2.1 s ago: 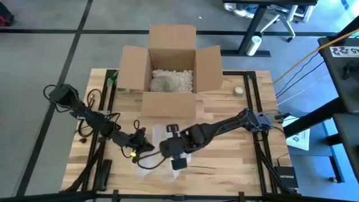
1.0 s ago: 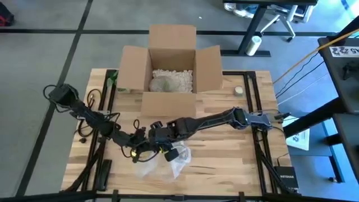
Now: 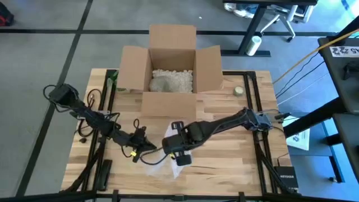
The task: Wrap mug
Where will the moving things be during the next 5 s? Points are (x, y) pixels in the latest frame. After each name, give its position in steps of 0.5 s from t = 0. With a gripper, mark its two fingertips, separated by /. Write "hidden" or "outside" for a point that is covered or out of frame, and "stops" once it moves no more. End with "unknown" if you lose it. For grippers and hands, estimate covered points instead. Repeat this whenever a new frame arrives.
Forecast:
bubble wrap: (169, 153) (170, 156) (170, 161) (172, 163) (178, 163) (185, 163) (184, 165) stops
white mug: (178, 151) hidden hidden hidden hidden (185, 157) stops
right gripper: (168, 146)/(168, 148) (172, 153)/(172, 155) (173, 158)/(173, 160) (174, 158)/(174, 160) (179, 158)/(179, 160) (183, 159)/(183, 161) (182, 160)/(182, 163) (184, 159)/(184, 161) (183, 157)/(183, 160) (184, 159)/(185, 164) (187, 161)/(188, 166)

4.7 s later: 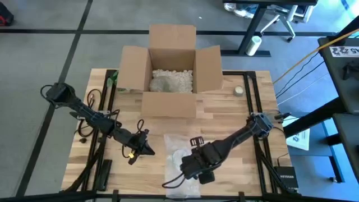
bubble wrap: (182, 166) (182, 166) (182, 166) (182, 166) (182, 166) (182, 166) (182, 167) (183, 168) (183, 169) (183, 171) (184, 174)
left gripper: (155, 153)/(154, 155) (154, 154)/(154, 156) (154, 155)/(153, 157) (155, 135)/(155, 136) (153, 127)/(153, 129) (152, 128)/(153, 130) (154, 138)/(155, 140) (157, 142)/(157, 143) (159, 145)/(159, 147) (164, 151)/(165, 153) (170, 157)/(171, 159)
right gripper: (185, 161)/(186, 167) (188, 160)/(190, 165) (212, 161)/(211, 163) (206, 146)/(205, 148) (197, 136)/(197, 138) (188, 136)/(189, 139) (181, 148)/(183, 151) (177, 152)/(179, 155) (173, 156)/(174, 158) stops

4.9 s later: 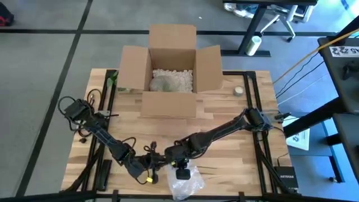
bubble wrap: (183, 173) (184, 174) (184, 175) (184, 175) (182, 174) (181, 175) (178, 176) (174, 175) stops
left gripper: (170, 157)/(171, 158) (171, 158)/(171, 160) (171, 159)/(171, 161) (169, 163)/(169, 165) (165, 168)/(165, 170) (168, 168)/(168, 170) (172, 163)/(172, 164) (172, 161)/(172, 162) (166, 171)/(166, 173) (160, 181)/(160, 183) (162, 185)/(161, 187)
right gripper: (172, 158)/(173, 160) (172, 160)/(173, 163) (171, 162)/(172, 165) (170, 162)/(171, 164) (168, 160)/(169, 163) (168, 163)/(169, 165) (169, 165)/(170, 167) stops

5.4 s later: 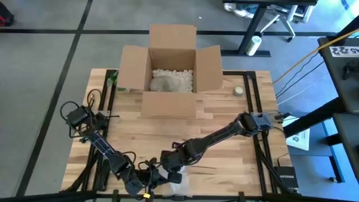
bubble wrap: (176, 176) (176, 177) (177, 177) (175, 176) (172, 172) (169, 168) (170, 164) (171, 160) (172, 157) stops
left gripper: (171, 179)/(171, 181) (172, 171)/(172, 173) (173, 169)/(173, 171) (171, 169)/(171, 171) (162, 171)/(162, 172) (155, 172)/(155, 173) (157, 168)/(158, 170) (161, 164)/(161, 166) (161, 159)/(162, 161) (156, 153)/(156, 155) (159, 161)/(159, 162)
right gripper: (169, 167)/(170, 169) (169, 168)/(171, 171) (172, 169)/(173, 171) (171, 170)/(173, 172) (169, 169)/(170, 171) (167, 164)/(168, 167) (167, 161)/(168, 164) (168, 158)/(169, 160) (169, 155)/(170, 158) (169, 155)/(171, 157) (172, 155)/(173, 158)

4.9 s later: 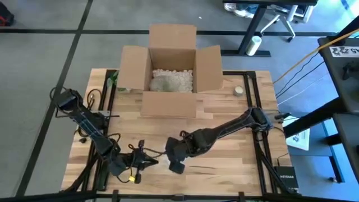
left gripper: (159, 162)/(159, 163) (161, 157)/(161, 159) (155, 163)/(155, 165) (151, 159)/(151, 160) (158, 159)/(158, 160) (160, 157)/(160, 159) (163, 156)/(163, 157) (159, 159)/(159, 161) (150, 166)/(150, 168) stops
right gripper: (171, 154)/(173, 157) (173, 159)/(175, 162) (169, 154)/(171, 157) (166, 155)/(168, 158) (164, 156)/(166, 158) (166, 156)/(168, 158) (167, 155)/(169, 158) (166, 157)/(168, 159) (164, 159)/(165, 162) (164, 156)/(166, 159) (169, 155)/(170, 163)

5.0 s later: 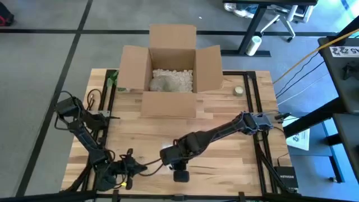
bubble wrap: (171, 158) (171, 157) (172, 156) (174, 154) (176, 147) (178, 140) (177, 127) (171, 94) (168, 72) (165, 75) (164, 78)
white mug: hidden hidden hidden hidden hidden hidden (183, 128) (176, 94) (173, 73) (170, 75) (169, 79)
left gripper: (148, 167)/(148, 169) (148, 167)/(148, 169) (147, 165)/(147, 167) (147, 156)/(147, 158) (146, 144)/(146, 146) (146, 133)/(146, 134) (144, 122)/(144, 123) (141, 113)/(141, 115) (141, 103)/(141, 104) (138, 101)/(138, 103) (137, 98)/(137, 100)
right gripper: (169, 155)/(170, 163) (168, 154)/(169, 164) (168, 156)/(170, 165) (171, 156)/(172, 162) (176, 147)/(178, 154) (182, 139)/(183, 146) (185, 124)/(186, 132) (179, 91)/(179, 98) (174, 70)/(175, 77) (169, 72)/(171, 78) (167, 74)/(169, 81)

